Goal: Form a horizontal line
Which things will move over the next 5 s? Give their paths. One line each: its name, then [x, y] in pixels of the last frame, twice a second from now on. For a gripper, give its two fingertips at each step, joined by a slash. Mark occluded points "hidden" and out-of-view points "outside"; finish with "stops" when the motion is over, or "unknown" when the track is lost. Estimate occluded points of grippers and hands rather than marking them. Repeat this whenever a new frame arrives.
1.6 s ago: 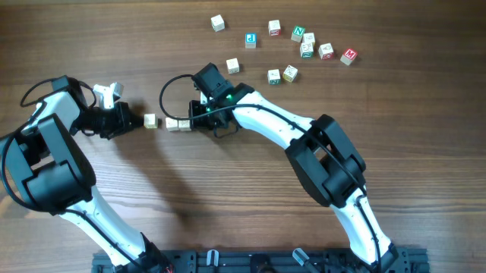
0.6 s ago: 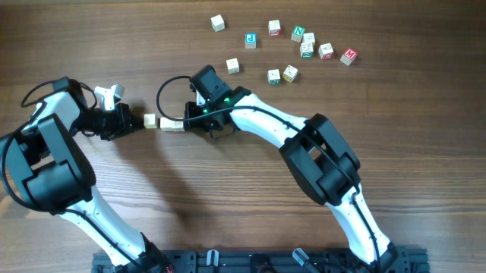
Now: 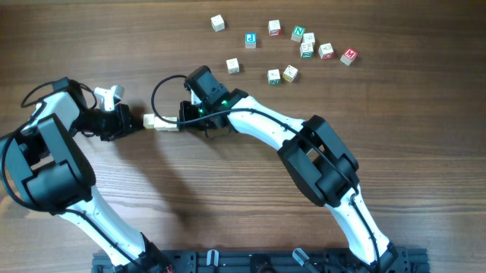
robot's left gripper: [145, 126]/[145, 126] [145, 127]/[145, 127] [145, 127]/[145, 127] [125, 123]/[125, 123] [122, 96]/[122, 95] [143, 90]/[143, 90] [145, 104]/[145, 104] [147, 104]/[147, 104] [153, 101]/[153, 101] [154, 110]/[155, 110] [155, 114]/[155, 114]
robot's right gripper: [179, 124]/[179, 124] [179, 124]/[180, 124] [189, 126]/[190, 126] [201, 102]/[201, 102] [204, 96]/[204, 96] [236, 84]/[236, 84] [233, 87]/[233, 87] stops

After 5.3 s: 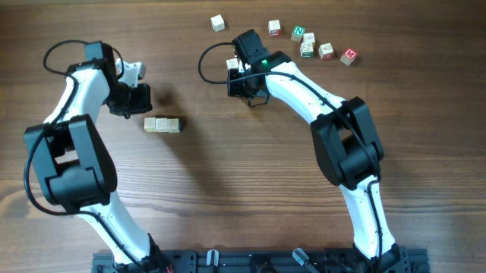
robot's left gripper: [151, 107]/[151, 107] [120, 98]/[120, 98] [119, 97]/[119, 97] [119, 97]/[119, 97] [119, 97]/[120, 97] [119, 97]/[120, 97] [119, 97]/[120, 97] [108, 103]/[131, 91] stops
robot's right gripper: [234, 90]/[235, 90] [220, 102]/[220, 102] [180, 128]/[181, 128] [174, 142]/[174, 141] [169, 142]/[169, 142] [169, 135]/[169, 135] [169, 132]/[169, 131] [182, 97]/[183, 97] [181, 93]/[181, 93] [178, 99]/[178, 99] [173, 99]/[174, 99]

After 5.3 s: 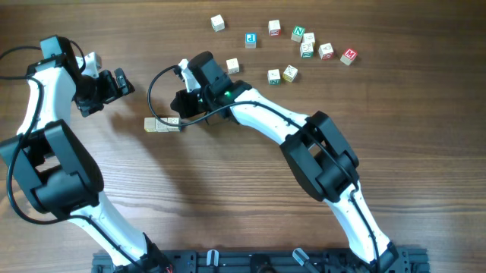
robot's right gripper: [172, 107]/[172, 107] [171, 111]/[171, 111] [172, 116]/[172, 116] [204, 106]/[204, 106] [173, 137]/[173, 137] [172, 141]/[173, 141] [174, 138]/[175, 138] [173, 137]/[174, 136] [172, 136]/[173, 135] stops

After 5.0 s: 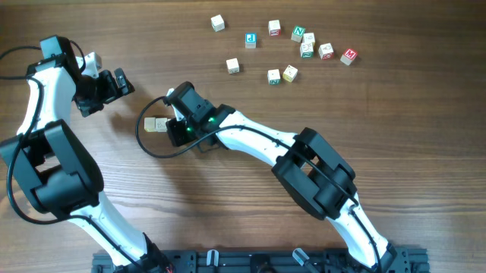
robot's left gripper: [105, 105]/[134, 89] [105, 105]/[134, 89] [105, 105]/[134, 89] [128, 101]/[128, 101] [142, 122]/[143, 122] [143, 123]/[144, 123] [144, 125]/[144, 125] [144, 125]/[144, 125] [136, 124]/[136, 123] [142, 92]/[142, 92] [151, 106]/[151, 106]
robot's right gripper: [170, 133]/[171, 133] [188, 144]/[188, 144] [201, 119]/[202, 119] [196, 116]/[196, 116] [196, 122]/[196, 122] [185, 128]/[185, 128] [182, 128]/[182, 128] [180, 129]/[180, 129] [206, 122]/[206, 122] [228, 105]/[228, 105] [228, 105]/[229, 105]

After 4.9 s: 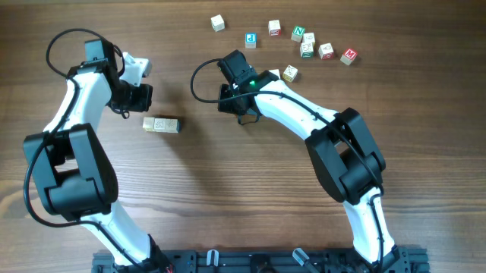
robot's left gripper: [150, 103]/[150, 103] [152, 113]/[152, 113] [153, 110]/[153, 110] [154, 114]/[154, 114] [143, 97]/[144, 97] [102, 107]/[102, 107] [103, 109]/[103, 109] [89, 118]/[118, 103] stops
robot's right gripper: [228, 105]/[229, 105] [229, 105]/[229, 105] [229, 105]/[229, 105] [229, 105]/[229, 105] [228, 106]/[229, 106] [189, 97]/[189, 97] [195, 107]/[195, 107] [191, 125]/[192, 125] [183, 125]/[183, 125] [180, 126]/[180, 126] [179, 126]/[179, 126]

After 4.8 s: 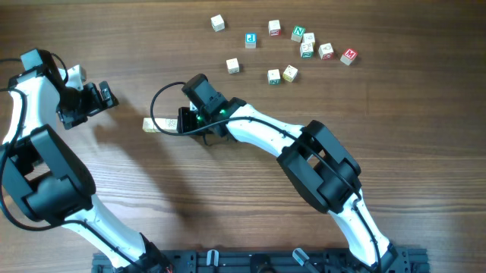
robot's left gripper: [89, 118]/[118, 103] [89, 118]/[118, 103] [89, 118]/[118, 103] [89, 118]/[118, 103] [89, 118]/[118, 103] [89, 118]/[118, 103] [89, 118]/[118, 103] [89, 118]/[118, 103] [89, 118]/[118, 103] [89, 118]/[118, 103] [84, 102]/[117, 89]
robot's right gripper: [180, 127]/[180, 127] [179, 126]/[179, 126] [233, 98]/[234, 98] [295, 58]/[342, 59] [317, 40]/[371, 31] [355, 124]/[405, 107] [361, 137]/[408, 127] [357, 136]/[398, 138] [366, 136]/[407, 139] stops

